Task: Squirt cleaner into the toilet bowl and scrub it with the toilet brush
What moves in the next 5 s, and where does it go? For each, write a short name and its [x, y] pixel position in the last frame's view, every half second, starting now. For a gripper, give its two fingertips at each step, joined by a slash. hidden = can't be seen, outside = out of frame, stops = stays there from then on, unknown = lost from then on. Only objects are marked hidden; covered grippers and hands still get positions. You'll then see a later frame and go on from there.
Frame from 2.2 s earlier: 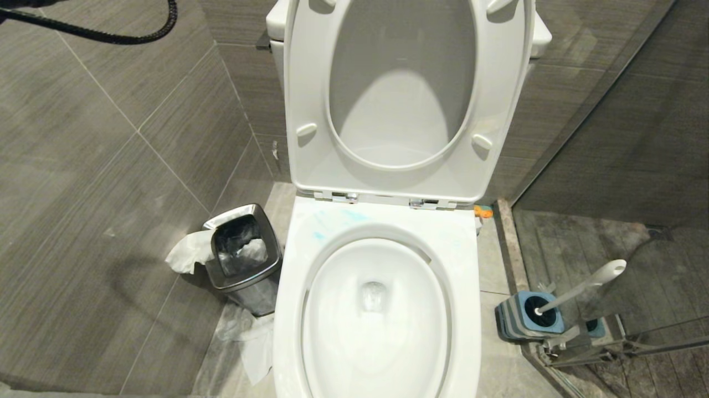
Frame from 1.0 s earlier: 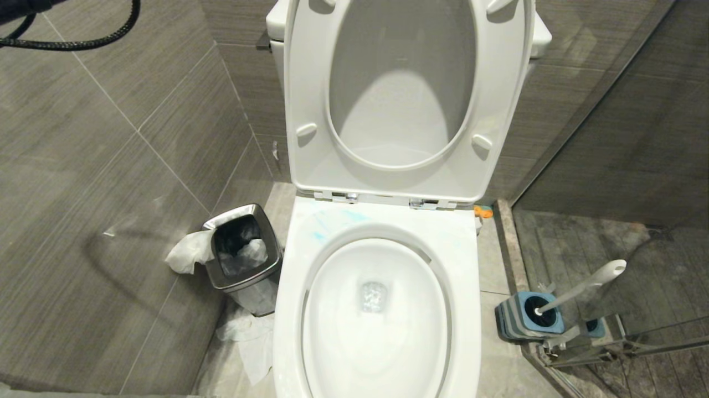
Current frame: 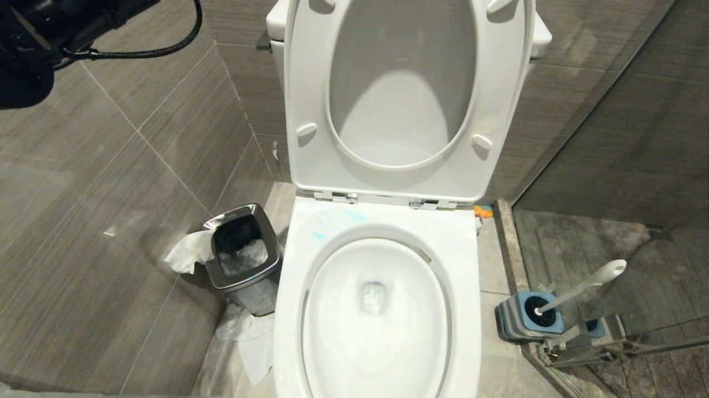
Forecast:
white toilet lid: [405, 80] [405, 80] [405, 80] [405, 80] [405, 80] [407, 80] [412, 80] [417, 80] [420, 86] [420, 111] [421, 135]
white toilet seat ring: [403, 80] [403, 80] [403, 80] [403, 80] [403, 80] [405, 80] [410, 82] [414, 84] [417, 95] [418, 140] [417, 196]
robot's left gripper: outside outside [265, 7]/[266, 7] [277, 17]/[278, 17] [294, 22]/[295, 22] [302, 33]/[303, 33] [310, 46]/[311, 46] [310, 69]/[311, 68] [304, 89]/[305, 88] [256, 123]/[257, 121] [197, 158]/[198, 157]

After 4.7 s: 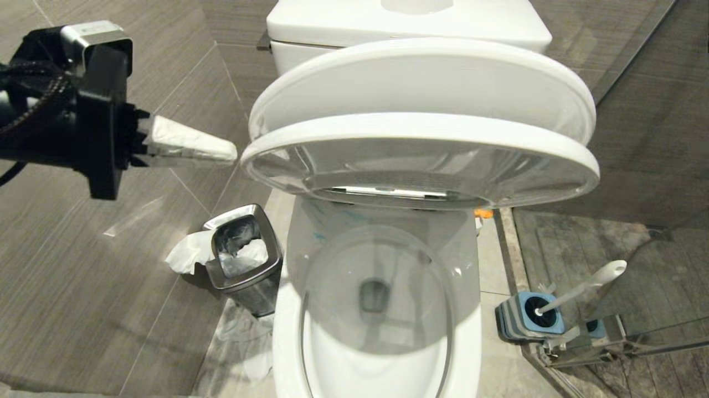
white toilet lid: [420, 122] [421, 141] [415, 160] [400, 184] [394, 199] [394, 207] [394, 219] [390, 253] [386, 286] [383, 307] [382, 312]
white toilet seat ring: [419, 161] [417, 213] [409, 238] [395, 243] [390, 255] [390, 264] [390, 275] [387, 291] [384, 308] [382, 316] hidden
robot's left gripper: [234, 155]/[235, 153] [177, 167]/[178, 166] [160, 178]/[161, 178] [154, 174]/[156, 174] [162, 181]/[163, 181] [256, 139]/[258, 139] [314, 175]/[315, 175] [329, 232]/[330, 233] [319, 254]/[321, 255] [308, 287]/[310, 287] [306, 295]/[307, 296]

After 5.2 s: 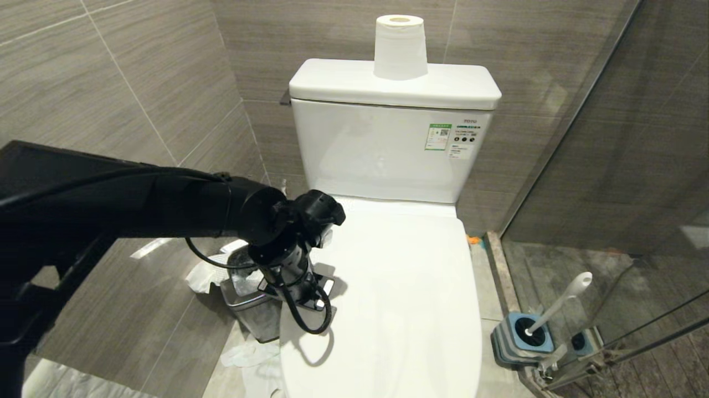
robot's left gripper: [303, 300]/[305, 301] [303, 312]/[305, 313] [309, 312]/[310, 313] [306, 279]/[307, 279] [249, 254]/[251, 254] [176, 224]/[178, 224] [86, 127]/[88, 128] outside stops

